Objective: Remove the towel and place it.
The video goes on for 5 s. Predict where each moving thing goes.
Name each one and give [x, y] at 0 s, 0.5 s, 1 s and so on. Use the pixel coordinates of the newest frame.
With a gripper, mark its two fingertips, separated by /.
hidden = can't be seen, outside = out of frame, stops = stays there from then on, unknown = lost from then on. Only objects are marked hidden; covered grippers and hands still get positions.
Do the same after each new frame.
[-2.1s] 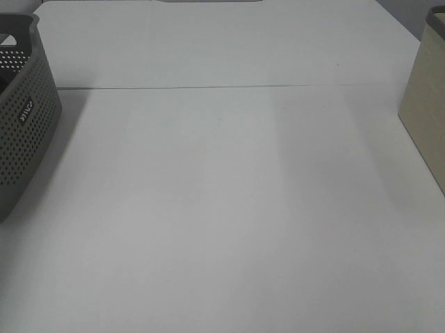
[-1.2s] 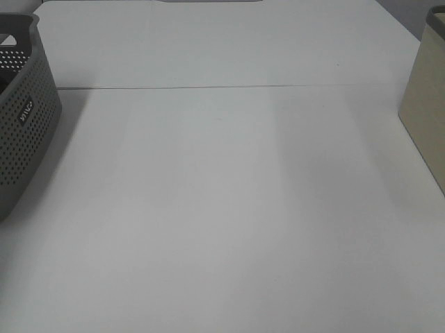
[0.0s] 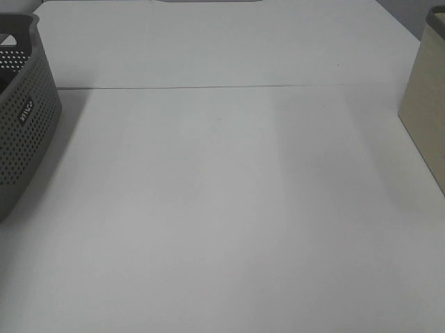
dark grey towel: [3, 83] [3, 80] [6, 74] [36, 55] [57, 43] [65, 44] [72, 47] [75, 50] [85, 52] [95, 45] [106, 39]
right gripper: outside outside outside outside outside [299, 93]/[329, 69] [185, 53]/[205, 33] [114, 51]/[128, 36] [89, 56]/[99, 46] outside outside

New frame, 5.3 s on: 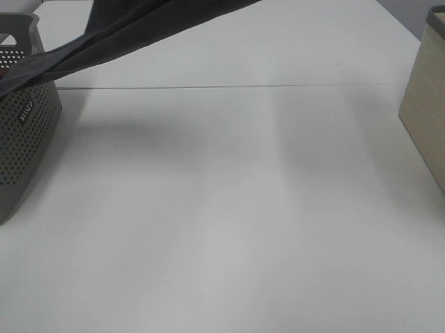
dark grey towel: [111, 36] [201, 70] [228, 69] [187, 64] [193, 57] [217, 49] [217, 50] [223, 56] [218, 58] [202, 58] [199, 75]

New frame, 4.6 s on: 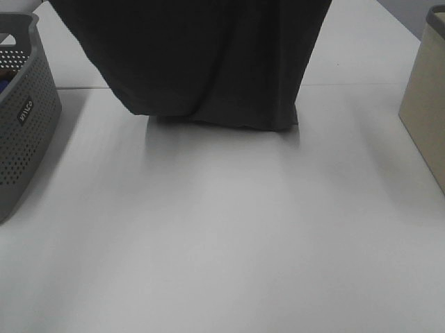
dark grey towel: [199, 58] [200, 82] [209, 146] [216, 202] [230, 231] [236, 238] stops
left gripper: outside outside [27, 114]/[37, 106] [32, 226]/[44, 216] outside outside outside outside outside [191, 326]/[250, 327] [134, 220]/[187, 231]
right gripper: outside outside [341, 97]/[351, 107] [357, 208]/[367, 218] [382, 313]/[395, 316] [380, 332]/[403, 332] [371, 332]/[402, 332] [364, 332]/[399, 332] [357, 332]/[397, 332] [350, 279]/[396, 267] [344, 144]/[388, 146]

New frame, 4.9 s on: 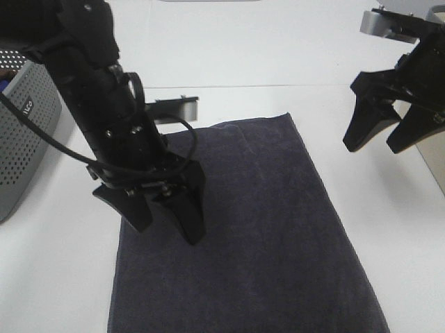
dark grey towel: [238, 239] [238, 239] [238, 239] [238, 239] [238, 239] [238, 239] [235, 237] [227, 229] [218, 222] [214, 216] [212, 210]
left gripper: [143, 230]/[195, 243] [77, 157]/[131, 150] [90, 142]/[136, 130] [112, 148]/[151, 131] [119, 154]/[156, 137] [128, 153]/[166, 138] [137, 142]/[173, 134] [146, 119]/[167, 113] [155, 97]/[161, 93] [159, 83]/[163, 80] [163, 72]/[166, 67]
right gripper: [350, 150]/[394, 152] [303, 102]/[347, 107] [292, 101]/[329, 109] [291, 110]/[323, 122] [288, 114]/[318, 129] [280, 119]/[306, 130] [270, 127]/[288, 129] [271, 111]/[283, 113] [273, 94]/[277, 97] [275, 82]/[278, 85] [277, 69]/[280, 74]

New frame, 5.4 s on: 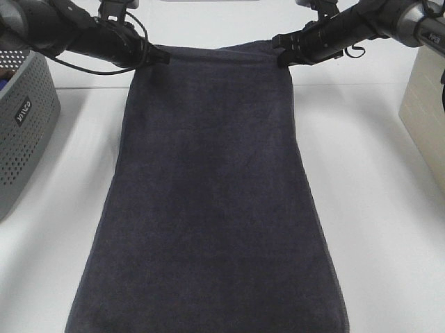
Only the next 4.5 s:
dark grey towel: [209, 205] [209, 211] [209, 216] [209, 221] stops
left gripper: [165, 62]/[168, 58] [163, 61]/[166, 55] [161, 59]/[164, 53] [159, 60]/[162, 53] [163, 99]/[167, 94] [164, 104]/[169, 99] [169, 85]/[173, 80] [176, 51]/[180, 45] [182, 84]/[188, 78] [183, 105]/[189, 100]
right gripper: [279, 60]/[282, 65] [273, 67]/[283, 72] [268, 74]/[285, 79] [263, 81]/[287, 85] [262, 82]/[286, 87] [264, 85]/[289, 89] [265, 86]/[290, 90] [265, 87]/[290, 90] [268, 85]/[293, 89] [274, 75]/[301, 79]

